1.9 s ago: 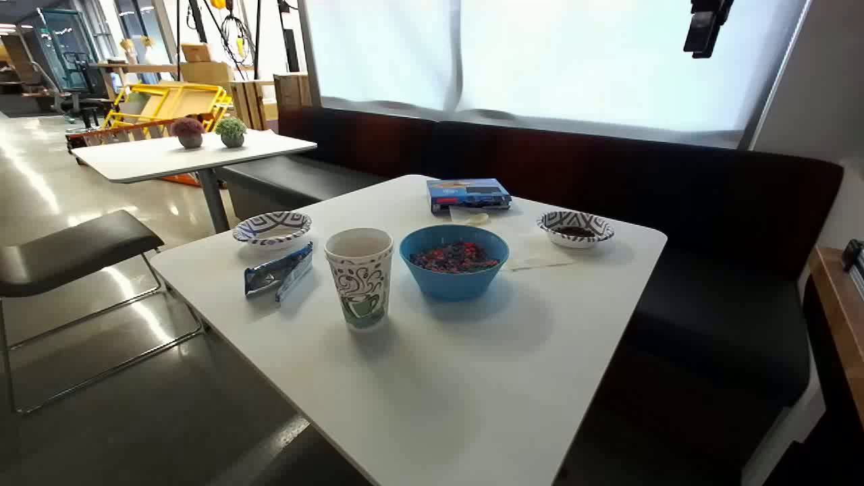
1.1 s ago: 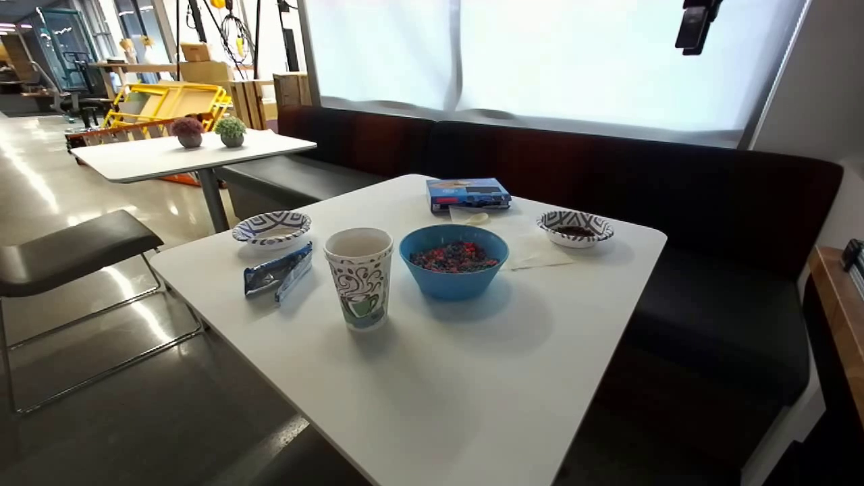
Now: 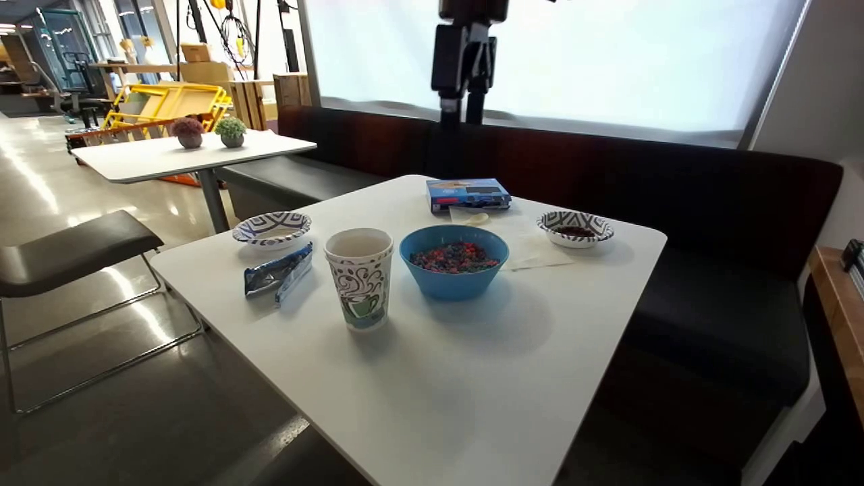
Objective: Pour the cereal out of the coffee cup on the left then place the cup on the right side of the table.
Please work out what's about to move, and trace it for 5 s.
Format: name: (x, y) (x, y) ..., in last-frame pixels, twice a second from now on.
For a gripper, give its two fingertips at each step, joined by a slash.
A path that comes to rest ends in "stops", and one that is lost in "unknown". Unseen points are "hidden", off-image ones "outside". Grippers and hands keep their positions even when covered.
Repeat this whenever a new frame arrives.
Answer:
patterned paper coffee cup (inner): (360, 275) (360, 275) (360, 275) (360, 275) (360, 275) (355, 275) (349, 274) (350, 253) (352, 229) (382, 188) (412, 146)
gripper: (475, 124)/(454, 135) (415, 172)/(384, 188) (403, 181)/(374, 197) (400, 192)/(371, 210) (387, 215)/(362, 231) (370, 229)/(363, 235) (363, 233)/(362, 234) (361, 218)/(360, 219) (366, 191)/(364, 192) (363, 142)/(362, 142) (423, 107)/(422, 107)

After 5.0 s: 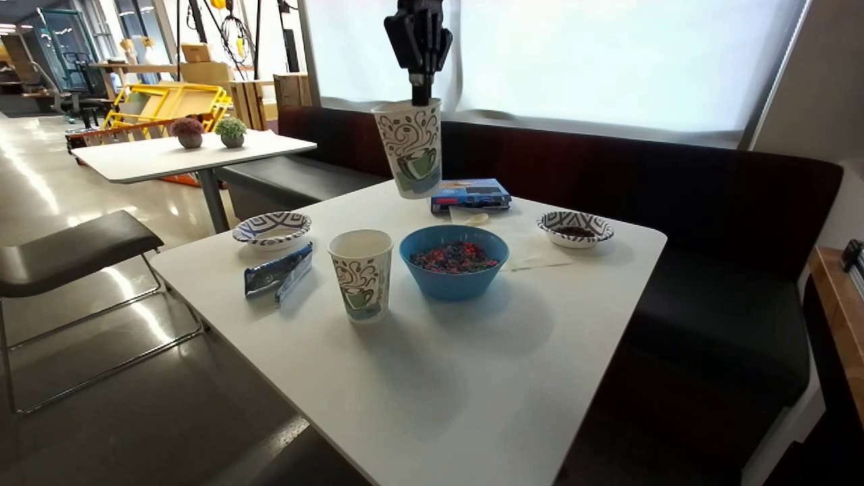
patterned paper coffee cup (inner): (412, 146) (439, 151) (459, 155) (465, 168) (466, 176) (474, 175) (482, 174) (484, 172) (485, 166) (486, 160) hidden
gripper: (423, 107)/(422, 107) (446, 104)/(445, 105) (456, 117)/(456, 119) (457, 131)/(456, 133) (456, 144)/(456, 146) (461, 141)/(461, 143) (471, 140)/(471, 142) (472, 146)/(472, 148) (476, 129)/(476, 131) (463, 136)/(463, 139) (459, 141)/(460, 143)

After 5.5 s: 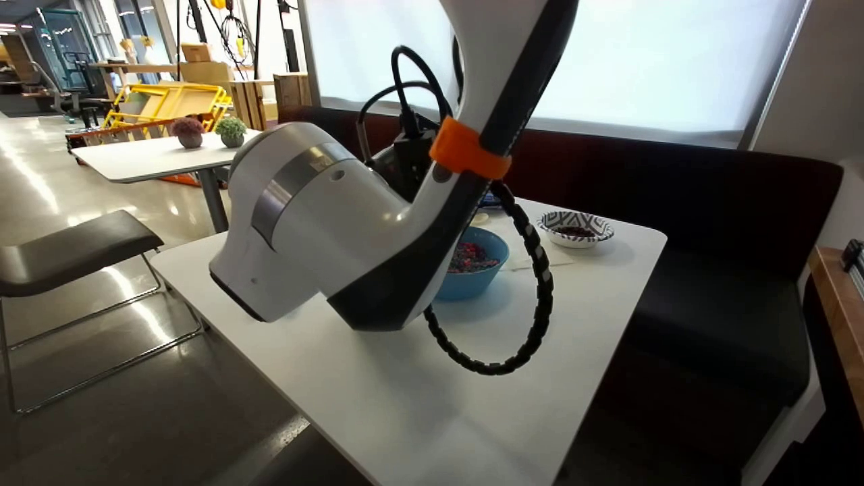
patterned paper coffee cup (inner): hidden hidden hidden hidden (419, 109) (407, 132) (394, 156) (380, 183) (364, 203) (340, 204) (326, 206)
gripper: (452, 133)/(452, 135) (454, 136)/(454, 138) (445, 101)/(446, 103) (423, 37)/(423, 39) (404, 94)/(403, 96) (394, 111)/(393, 112) (400, 124)/(399, 125) (396, 161)/(395, 161) (383, 180)/(382, 180) (352, 185)/(351, 185) (356, 177)/(345, 180)

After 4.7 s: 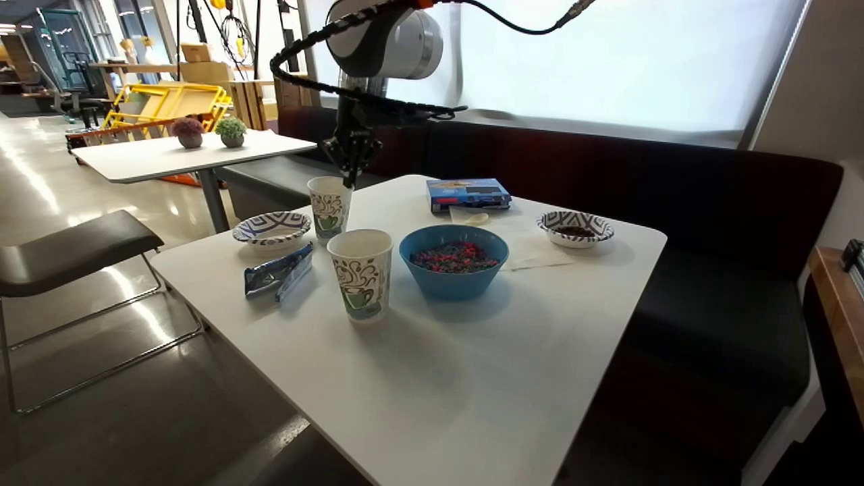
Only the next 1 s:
gripper: (352, 187)/(350, 187) (348, 135)/(328, 139) (393, 56)/(367, 64)

